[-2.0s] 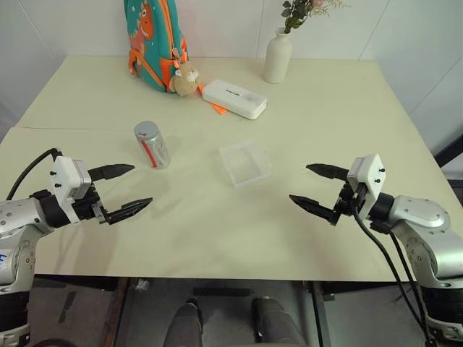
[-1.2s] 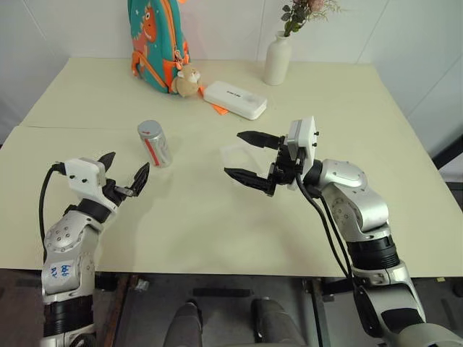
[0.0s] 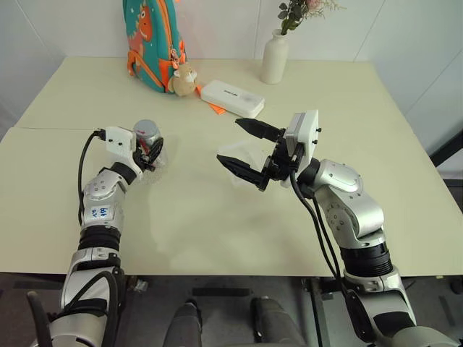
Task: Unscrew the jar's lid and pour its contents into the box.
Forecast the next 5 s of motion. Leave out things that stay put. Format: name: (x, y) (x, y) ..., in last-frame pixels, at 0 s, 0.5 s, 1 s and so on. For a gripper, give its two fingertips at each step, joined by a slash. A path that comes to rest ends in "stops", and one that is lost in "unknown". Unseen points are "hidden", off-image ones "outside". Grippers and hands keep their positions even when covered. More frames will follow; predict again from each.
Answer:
silver jar with red stripe: (151, 145) (164, 132) (208, 163) (212, 163) (216, 167) (217, 174) (213, 170) (212, 168) stops
gray lid with red mark: (145, 129) (158, 114) (206, 144) (211, 144) (215, 147) (216, 153) (212, 149) (211, 147) stops
left gripper: (139, 131)/(162, 137) (155, 120)/(179, 127) (208, 148)/(221, 166) (212, 147)/(225, 166) (220, 150)/(231, 169) (226, 158)/(233, 180) (220, 153)/(228, 175) (217, 150)/(227, 172) stops
right gripper: (235, 121)/(216, 155) (232, 116)/(213, 150) (200, 113)/(178, 143) (203, 120)/(184, 147) (201, 127)/(193, 150) (196, 135)/(199, 165) (190, 126)/(188, 161) (189, 118)/(183, 157) (207, 114)/(201, 150) (239, 112)/(232, 140) (184, 127)/(179, 162)

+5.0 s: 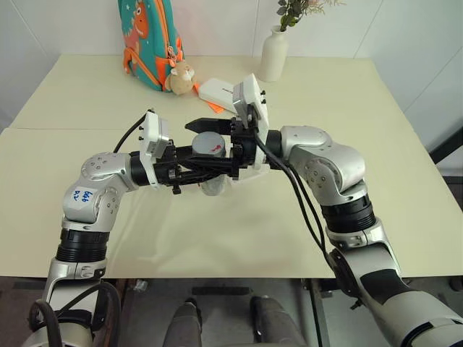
silver jar with red stripe: (211, 166) (209, 163) (208, 164) (208, 165) (209, 164) (209, 163) (209, 163) (208, 165) (208, 165) (208, 163) (197, 163)
gray lid with red mark: (208, 145) (207, 142) (206, 143) (206, 144) (207, 143) (207, 141) (207, 142) (206, 144) (206, 144) (205, 136) (279, 129)
left gripper: (216, 148)/(225, 170) (213, 145)/(224, 166) (213, 147)/(224, 168) (213, 147)/(224, 168) (214, 147)/(224, 168) (214, 146)/(224, 167) (214, 146)/(224, 167) (213, 147)/(224, 168) (213, 147)/(224, 168) (213, 146)/(224, 168) (201, 147)/(212, 166)
right gripper: (184, 127)/(179, 162) (205, 121)/(198, 153) (241, 113)/(233, 142) (204, 118)/(198, 152) (189, 119)/(182, 155) (198, 117)/(191, 153) (205, 116)/(199, 152) (205, 124)/(204, 160) (194, 126)/(192, 160) (189, 124)/(188, 145) (273, 118)/(261, 131)

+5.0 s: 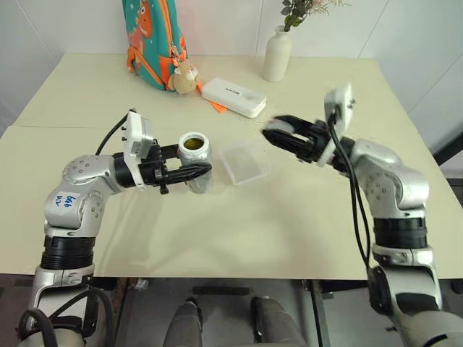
silver jar with red stripe: (197, 163) (195, 154) (198, 132) (210, 109) (223, 95) (235, 110) (183, 88) (134, 126) (120, 144) (116, 146) (112, 148)
gray lid with red mark: (279, 129) (333, 181) (340, 183) (344, 185) (344, 184) (344, 182) (344, 183) (341, 181) (340, 181) (337, 180) (332, 178)
larger brown pellet: hidden hidden hidden hidden hidden (256, 157) (256, 157) (253, 156) (253, 156) (250, 156) (246, 156)
smaller brown pellet: hidden hidden hidden hidden hidden (243, 179) (242, 179) (241, 177) (240, 177) (237, 177) (234, 177)
left gripper: (201, 147)/(212, 166) (200, 140)/(211, 157) (201, 118)/(212, 134) (212, 103)/(224, 107) (229, 101)/(238, 90) (243, 111)/(252, 114) (192, 89)/(181, 81) (124, 115)/(139, 117) (105, 134)/(133, 140) (110, 149)/(139, 161) (127, 164)/(148, 191)
right gripper: (273, 118)/(261, 131) (340, 167)/(318, 175) (314, 143)/(294, 167) (305, 142)/(285, 170) (311, 151)/(288, 175) (310, 153)/(287, 175) (307, 153)/(284, 177) (298, 153)/(278, 179) (293, 154)/(276, 182) (293, 157)/(278, 185) (292, 157)/(282, 189)

